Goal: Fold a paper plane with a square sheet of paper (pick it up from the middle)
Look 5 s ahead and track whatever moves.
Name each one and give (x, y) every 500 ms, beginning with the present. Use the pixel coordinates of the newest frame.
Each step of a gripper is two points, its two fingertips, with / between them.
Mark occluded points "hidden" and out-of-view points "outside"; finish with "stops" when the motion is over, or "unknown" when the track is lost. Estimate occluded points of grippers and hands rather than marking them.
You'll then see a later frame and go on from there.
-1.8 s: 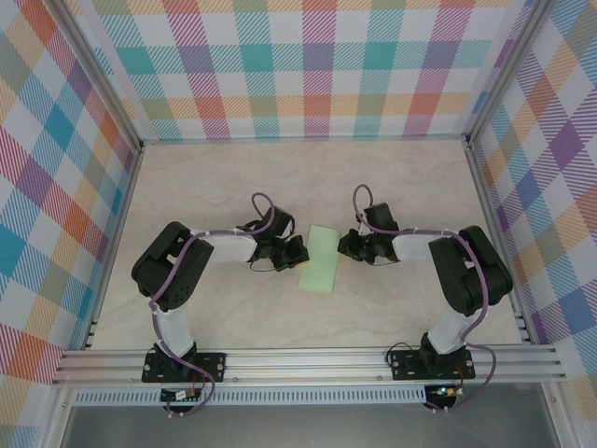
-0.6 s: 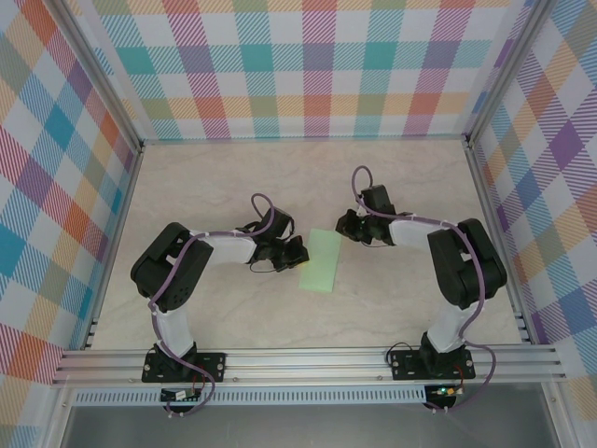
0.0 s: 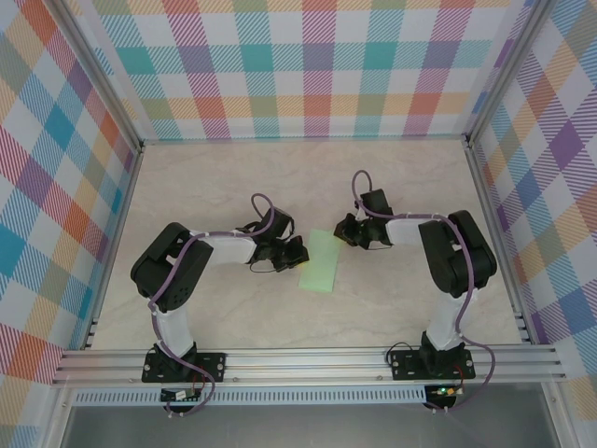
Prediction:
robot's left gripper: (306, 265)/(306, 265) (306, 265)/(306, 265) (306, 265)/(306, 265) (306, 265)/(306, 265) (306, 265)/(306, 265) (306, 264)/(307, 263) (285, 265)/(297, 260) (278, 277)/(292, 270) (284, 288)/(300, 278) (289, 290)/(302, 281) (294, 288)/(303, 283)
robot's right gripper: (336, 234)/(337, 235) (325, 245)/(326, 246) (326, 270)/(327, 271) (321, 271)/(322, 272) (322, 283)/(323, 284) (332, 290)/(336, 290) (326, 257)/(330, 258) stops

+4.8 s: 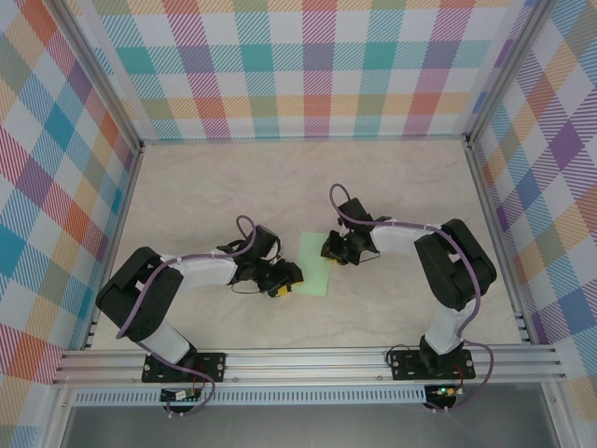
robot's left gripper: (292, 290)/(302, 283) (297, 285)/(305, 280) (303, 270)/(311, 266) (305, 274)/(314, 269) (307, 275)/(315, 270) (308, 272)/(313, 269) (308, 272)/(312, 269) (309, 272)/(313, 270) (314, 268)/(318, 265) stops
robot's right gripper: (324, 257)/(327, 259) (324, 257)/(327, 259) (324, 257)/(327, 259) (324, 257)/(327, 259) (321, 252)/(328, 255) (321, 272)/(330, 276) (316, 274)/(321, 277) (320, 271)/(321, 271) (325, 270)/(326, 270) stops

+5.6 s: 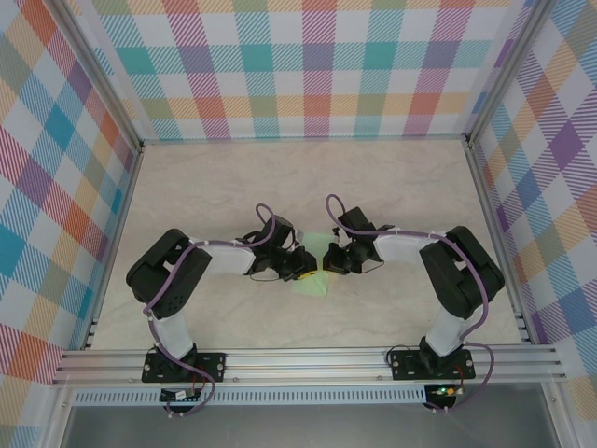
robot's left gripper: (315, 272)/(318, 271) (313, 274)/(316, 272) (313, 274)/(315, 273) (312, 274)/(315, 273) (311, 272)/(313, 271) (308, 269)/(311, 268) (300, 264)/(303, 263) (299, 253)/(301, 252) (306, 265)/(308, 264) stops
robot's right gripper: (324, 269)/(325, 269) (323, 269)/(325, 269) (327, 265)/(331, 266) (322, 269)/(324, 270) (323, 271)/(324, 272) (323, 272)/(325, 272) (325, 272)/(326, 272) (324, 272)/(326, 272) (324, 271)/(326, 271) (314, 268)/(316, 269) (312, 284)/(314, 284)

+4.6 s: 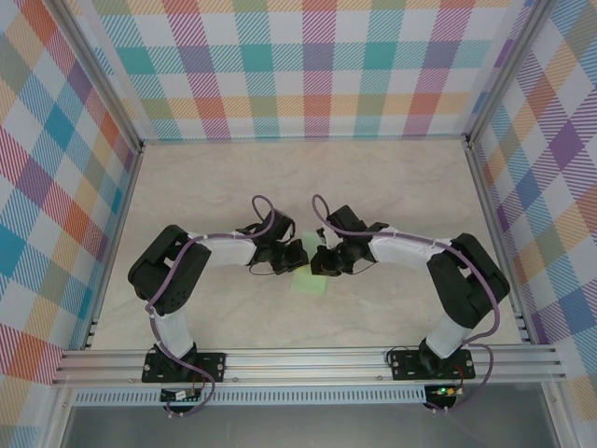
robot's left gripper: (306, 265)/(307, 265) (306, 265)/(307, 265) (306, 265)/(306, 265) (306, 265)/(306, 265) (306, 265)/(307, 265) (306, 265)/(306, 265) (306, 265)/(307, 265) (308, 264)/(309, 264) (313, 276)/(314, 275) (318, 278)/(319, 277) (317, 279)/(318, 279)
robot's right gripper: (312, 273)/(314, 273) (313, 284)/(314, 284) (315, 286)/(317, 286) (326, 298)/(327, 297) (313, 277)/(315, 277) (327, 294)/(328, 294) (318, 285)/(320, 285) (322, 291)/(323, 291) stops

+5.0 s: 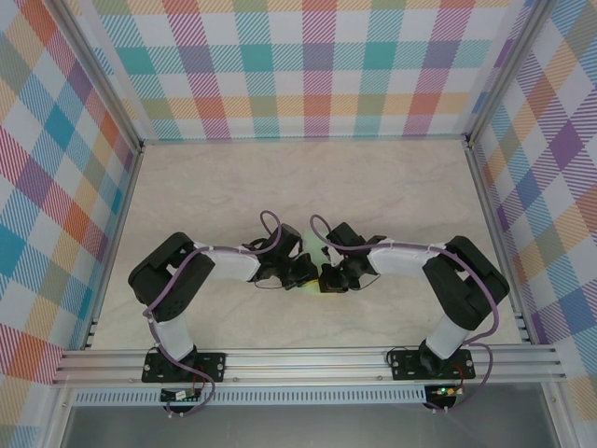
light green folded paper: (312, 263) (313, 262) (314, 262) (315, 262) (315, 262) (315, 262) (315, 262) (314, 260) (302, 252) (289, 243) (275, 233)
robot's left gripper: (317, 279)/(318, 279) (311, 272)/(311, 272) (295, 255)/(296, 254) (283, 251)/(291, 246) (292, 262)/(300, 257) (301, 270)/(310, 265) (308, 269)/(314, 265) (310, 264)/(311, 263) (279, 227)/(280, 227) (268, 236)/(269, 237) (280, 250)/(287, 254)
robot's right gripper: (323, 291)/(324, 291) (324, 293)/(326, 293) (324, 291)/(325, 291) (322, 263)/(334, 265) (325, 263)/(334, 265) (328, 259)/(331, 260) (331, 261)/(333, 262) (331, 259)/(346, 263) (347, 239)/(378, 247) (364, 241)/(397, 253) (379, 242)/(411, 258)

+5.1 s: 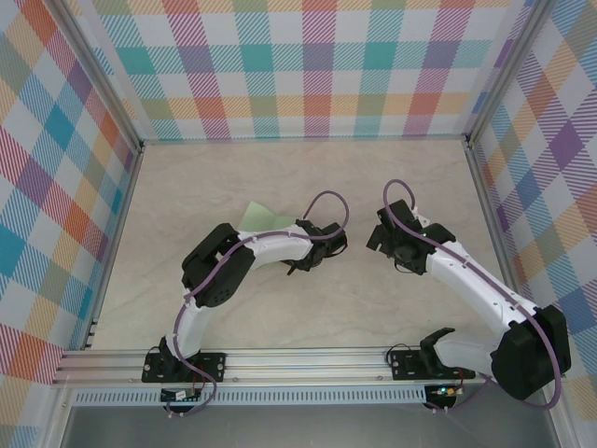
light green folded paper: (272, 231) (275, 237) (279, 242) (280, 246) (282, 249) (298, 259) stops
robot's left gripper: (280, 250)/(290, 255) (288, 249)/(305, 254) (240, 240)/(271, 231) (213, 262)/(241, 245) (213, 263)/(242, 245) (216, 262)/(244, 245) (248, 255)/(266, 244) (280, 259)/(291, 254) stops
robot's right gripper: (379, 242)/(411, 258) (376, 235)/(409, 251) (312, 229)/(337, 233) (260, 234)/(279, 235) (262, 246)/(280, 244) (279, 263)/(294, 253) (299, 253)/(319, 253) (307, 266)/(323, 273) (305, 271)/(319, 278) (301, 278)/(316, 285) (296, 280)/(307, 285)

